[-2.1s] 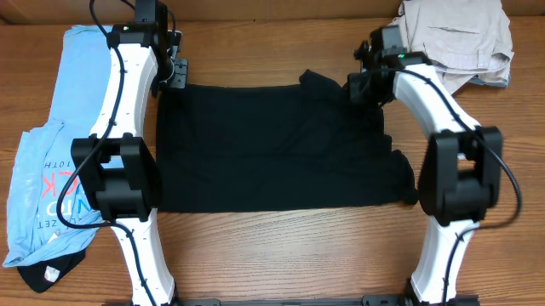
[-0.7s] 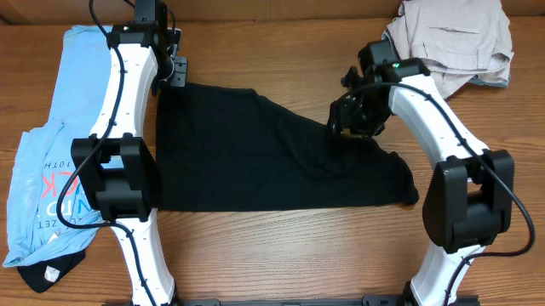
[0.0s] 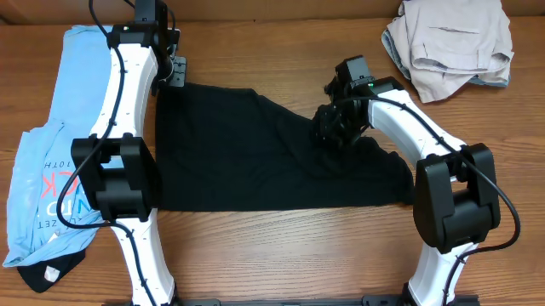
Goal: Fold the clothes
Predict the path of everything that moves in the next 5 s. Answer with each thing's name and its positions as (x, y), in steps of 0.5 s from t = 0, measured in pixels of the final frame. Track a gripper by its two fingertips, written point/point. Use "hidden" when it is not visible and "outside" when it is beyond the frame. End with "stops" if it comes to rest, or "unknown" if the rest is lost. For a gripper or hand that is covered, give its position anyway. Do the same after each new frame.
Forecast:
black garment: (268, 155) (268, 155) (279, 142) (277, 141) (282, 157) (284, 162) (284, 162) (284, 162) (284, 162) (284, 164) (285, 167)
robot's left gripper: (169, 82)/(169, 82) (169, 83)/(169, 83) (169, 77)/(169, 77) (171, 86)/(171, 86) (170, 116)/(170, 116) (160, 153)/(192, 153) (165, 143)/(199, 142) (165, 138)/(202, 137) stops
robot's right gripper: (314, 135)/(327, 136) (332, 117)/(332, 117) (369, 41)/(369, 41) (371, 66)/(371, 66) (399, 108)/(399, 108) (395, 136)/(405, 138) (350, 116)/(368, 112) (333, 129)/(352, 123) (348, 147)/(348, 147) (356, 170)/(356, 170) (339, 174)/(375, 173)

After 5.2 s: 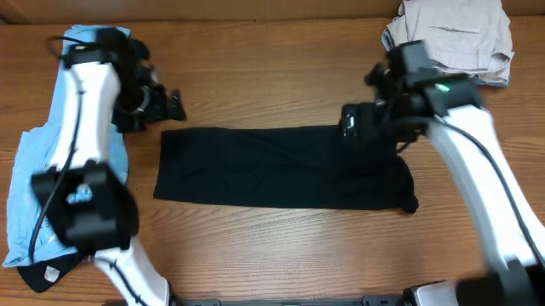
black garment: (285, 167) (285, 167) (285, 167) (285, 167) (285, 167) (285, 167) (246, 163) (251, 163) (271, 165) stops
robot's left gripper: (149, 127)/(186, 117) (137, 131)/(178, 124) (156, 152)/(192, 152) (156, 160)/(190, 163) (158, 165)/(189, 167) (173, 168)/(174, 168) (130, 147)/(131, 147) (176, 129)/(177, 129) (237, 138)/(261, 145) (224, 138)/(261, 146) (176, 114)/(217, 118)
robot's right gripper: (342, 137)/(383, 134) (355, 144)/(400, 138) (355, 140)/(399, 134) (355, 140)/(399, 134) (356, 139)/(398, 133) (357, 135)/(396, 129) (356, 132)/(395, 127) (351, 132)/(385, 129) (347, 127)/(384, 124) (348, 135)/(385, 134) (334, 156)/(367, 158)

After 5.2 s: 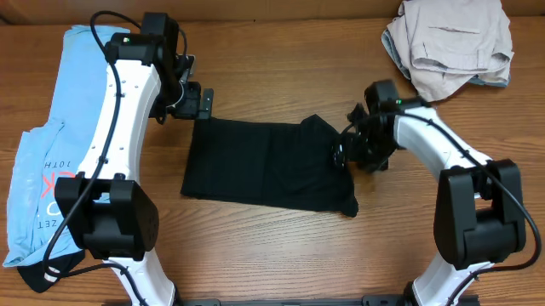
black garment: (271, 165) (279, 166) (296, 167) (309, 164) (287, 169) (284, 169) (284, 169) (281, 169) (266, 167) (260, 167) (260, 167)
robot's left gripper: (167, 114)/(209, 117) (167, 114)/(208, 117) (160, 112)/(202, 114) (142, 113)/(184, 112) (142, 110)/(184, 109) (142, 108)/(185, 108) (142, 106)/(185, 106) stops
robot's right gripper: (332, 166)/(360, 168) (336, 172)/(336, 172) (388, 163)/(388, 163) (339, 142)/(339, 142) (243, 187)/(267, 177) (328, 139)/(358, 145) (340, 158)/(361, 161) (337, 157)/(338, 157) (272, 121)/(272, 121) (235, 144)/(259, 138) (270, 143)/(293, 143)

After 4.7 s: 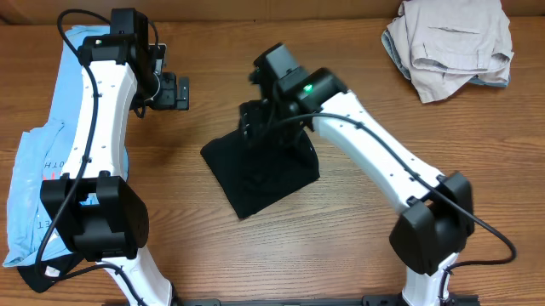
black garment: (260, 167) (260, 167) (260, 167) (260, 167) (250, 180) (241, 193) (233, 204) stops
robot's left gripper: (143, 104)/(185, 103) (143, 105)/(186, 104) (143, 105)/(186, 105) (143, 102)/(185, 101) (125, 93)/(167, 89) (115, 96)/(158, 91) (115, 98)/(158, 93) (116, 98)/(158, 93) (116, 100)/(158, 95) (149, 117)/(182, 118) (230, 154)/(257, 173)
robot's right gripper: (246, 133)/(273, 128) (276, 155)/(298, 155) (294, 134)/(299, 134) (276, 120)/(276, 120) (212, 182)/(213, 182) (228, 224)/(239, 218) (233, 199)/(260, 188) (270, 233)/(296, 220) (287, 211)/(309, 204) (298, 209)/(320, 203) (356, 139)/(380, 146)

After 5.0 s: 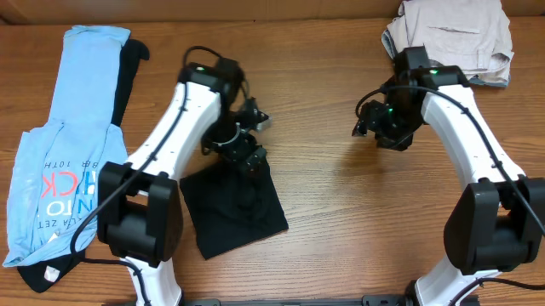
black garment: (233, 204) (233, 204) (233, 204) (233, 201) (232, 188) (231, 174) (226, 163) (218, 154) (209, 146) (192, 144) (226, 134)
robot's left gripper: (230, 154)/(257, 173) (249, 173)/(264, 184) (242, 184)/(250, 189) (240, 186)/(240, 187) (248, 251)/(248, 251) (249, 230)/(250, 230) (227, 141)/(249, 136) (196, 84)/(239, 83) (144, 83)/(191, 79) (143, 85)/(190, 81) (143, 88)/(189, 85)
robot's right gripper: (356, 139)/(380, 146) (356, 139)/(379, 146) (356, 139)/(380, 146) (355, 139)/(380, 145) (355, 137)/(379, 143) (354, 134)/(380, 141) (332, 116)/(356, 123) (260, 124)/(293, 130) (225, 152)/(260, 158) (227, 167)/(228, 167) (250, 131)/(251, 131)

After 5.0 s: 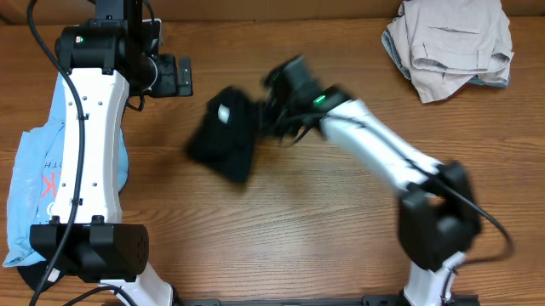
black garment: (226, 134) (313, 24) (397, 3) (442, 3) (454, 18) (456, 31) stops
robot's left gripper: (143, 88)/(189, 85) (142, 84)/(189, 81) (142, 75)/(188, 72) (141, 63)/(188, 60) (158, 78)/(200, 74) (160, 83)/(201, 80) stops
robot's right gripper: (250, 131)/(251, 131) outside outside outside (465, 41)/(476, 59) (497, 34)/(519, 65) (462, 51)/(510, 67) (438, 81)/(489, 92) (422, 76)/(475, 80) (378, 144)/(422, 138) (377, 175)/(417, 173)

